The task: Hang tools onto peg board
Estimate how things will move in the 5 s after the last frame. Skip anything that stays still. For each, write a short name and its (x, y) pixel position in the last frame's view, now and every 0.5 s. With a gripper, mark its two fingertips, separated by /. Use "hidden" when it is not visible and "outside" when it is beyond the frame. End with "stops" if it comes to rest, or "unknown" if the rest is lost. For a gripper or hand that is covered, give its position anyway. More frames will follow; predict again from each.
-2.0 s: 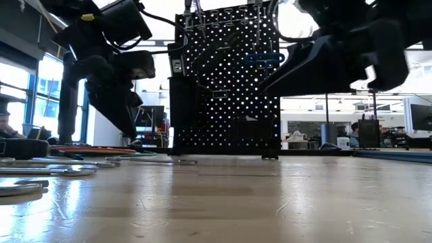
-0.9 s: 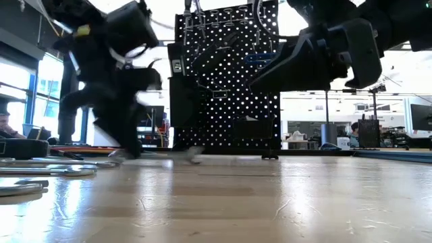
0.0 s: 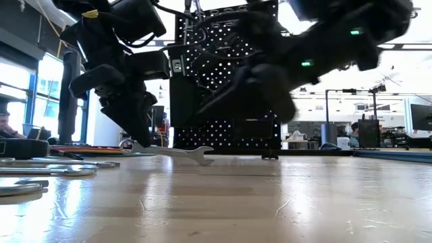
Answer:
small silver combination wrench: (166, 151) (166, 161) (165, 162) (164, 163) (165, 163) (166, 163) (173, 157) (171, 157) (182, 154) (202, 124) (213, 87)
robot's left gripper: (148, 141)/(148, 141) (148, 141)/(148, 141) (142, 144)/(142, 144) (145, 150)/(137, 151) (140, 171)/(138, 171) (148, 163)/(147, 163) (157, 151)/(156, 152) (156, 151)/(156, 151) (145, 122)/(143, 122) (129, 68)/(127, 66) (125, 97)/(122, 96)
robot's right gripper: (202, 116)/(204, 108) (173, 152)/(179, 145) (175, 158)/(178, 154) (172, 158)/(176, 154) (171, 156)/(174, 152) (172, 157)/(175, 153) (177, 170)/(180, 164) (180, 169)/(181, 168) (187, 170)/(187, 170) (209, 130)/(209, 130) (210, 83)/(211, 83)

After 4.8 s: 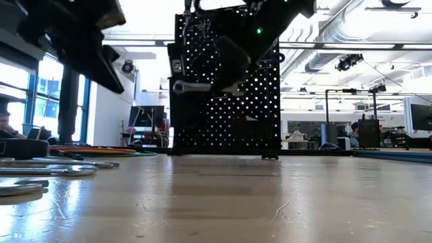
small silver combination wrench: (209, 88) (220, 85) (232, 82) (246, 76) (262, 69) (269, 66) (239, 79) (217, 89) (217, 92) (219, 98) (210, 107)
robot's left gripper: (123, 87)/(120, 86) (126, 106)/(123, 106) (135, 97)/(133, 97) (136, 96)/(134, 96) (146, 75)/(144, 74) stops
robot's right gripper: (212, 93)/(212, 93) (212, 84)/(213, 84) (231, 94)/(231, 94) (265, 59)/(265, 59) (290, 33)/(290, 33) (259, 68)/(260, 68) (219, 90)/(219, 90) (215, 92)/(215, 92) (216, 96)/(216, 97) (217, 100)/(218, 101) (216, 103)/(220, 104)

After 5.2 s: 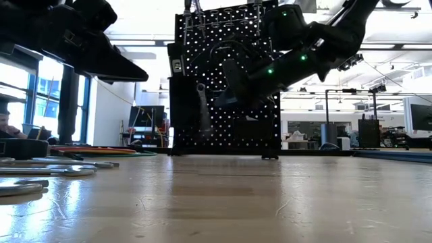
small silver combination wrench: (204, 110) (208, 110) (213, 108) (202, 112) (212, 108) (206, 110) (211, 109) (210, 110) (206, 111) (202, 112) hidden
medium silver combination wrench: (62, 163) (62, 163) (63, 162) (67, 162) (67, 162) (69, 162) (85, 159) (102, 157) (107, 157) (113, 158) (113, 158)
robot's left gripper: (148, 74)/(147, 73) (105, 114)/(100, 112) (72, 156)/(66, 156) (81, 156)/(73, 160) (74, 151)/(66, 155) (57, 166)/(55, 168) (87, 155)/(86, 155) (100, 151)/(100, 151) (98, 152)/(98, 152) (103, 161)/(103, 161) (103, 161)/(103, 161)
robot's right gripper: (215, 104)/(220, 106) (209, 100)/(214, 102) (213, 98)/(215, 100) (213, 98)/(216, 101) (215, 101)/(217, 104) (216, 101)/(216, 104) (217, 84)/(214, 86) (215, 82)/(212, 83) (214, 83)/(212, 83) (205, 80)/(204, 82) (157, 142)/(160, 139)

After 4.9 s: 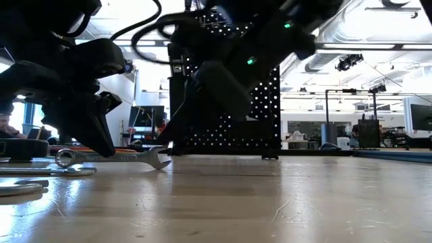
medium silver combination wrench: (113, 158) (113, 158) (111, 158) (113, 158) (115, 158) (118, 157) (123, 153) (139, 131) (151, 114) (151, 115) (155, 112)
robot's left gripper: (103, 161)/(103, 161) (104, 161)/(104, 161) (104, 160)/(104, 160) (101, 157)/(95, 159) (98, 160)/(93, 162) (96, 161)/(96, 161) (102, 154)/(102, 154) (118, 130)/(118, 130) (130, 115)/(130, 115) (131, 114)/(131, 114) (135, 111)/(135, 111)
robot's right gripper: (162, 137)/(164, 134) (150, 167)/(154, 164) (150, 165)/(151, 165) (155, 171)/(156, 171) (157, 172)/(157, 172) (157, 174)/(158, 173) (169, 163)/(170, 162) (178, 119)/(179, 120) (177, 117)/(178, 117) (176, 117)/(178, 117) (176, 130)/(177, 130)

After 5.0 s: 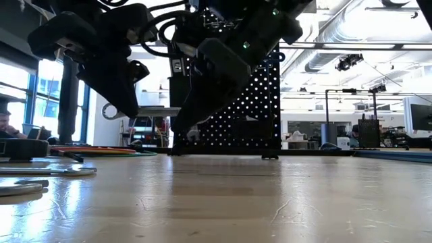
medium silver combination wrench: (155, 112) (154, 113) (153, 113) (158, 114) (215, 120) (229, 43) (238, 45) (246, 48) (251, 53) (252, 61) (245, 72)
robot's left gripper: (135, 111)/(135, 111) (130, 113)/(130, 113) (129, 113)/(129, 113) (137, 111)/(135, 110) (142, 84)/(136, 82) (135, 70)/(129, 68) (138, 83)/(132, 80) (160, 62)/(155, 57) (184, 69)/(183, 65) (191, 72)/(190, 66) (193, 68)/(191, 62)
robot's right gripper: (176, 130)/(177, 130) (171, 127)/(171, 127) (166, 123)/(168, 124) (176, 129)/(176, 129) (227, 129)/(227, 129) (238, 54)/(238, 54) (276, 32)/(276, 32) (259, 55)/(259, 56) (253, 62)/(253, 63) (254, 66)/(254, 66) (247, 90)/(248, 90)

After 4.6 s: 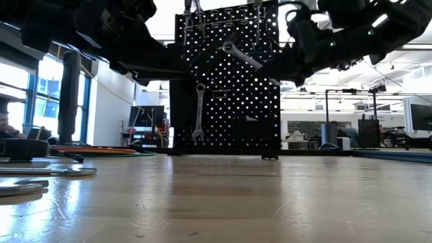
medium silver combination wrench: (252, 63) (243, 74) (233, 86) (231, 91) (234, 92) (236, 93) (231, 97) (221, 104) (210, 110) (224, 109) (219, 111)
robot's left gripper: (191, 71)/(190, 66) (193, 67)/(191, 62) (193, 67)/(191, 62) (192, 70)/(189, 65) (190, 74)/(187, 69) (189, 77)/(186, 72) (189, 77)/(186, 72) (187, 76)/(185, 71) (164, 109)/(159, 106) (92, 152)/(77, 151) (91, 167)/(77, 170)
robot's right gripper: (255, 73)/(255, 73) (244, 92)/(244, 92) (229, 99)/(229, 99) (230, 100)/(230, 101) (229, 98)/(229, 98) (238, 100)/(238, 100) (238, 101)/(238, 102) (238, 103)/(241, 107) (236, 100)/(240, 106) (241, 96)/(243, 103) (248, 95)/(249, 101)

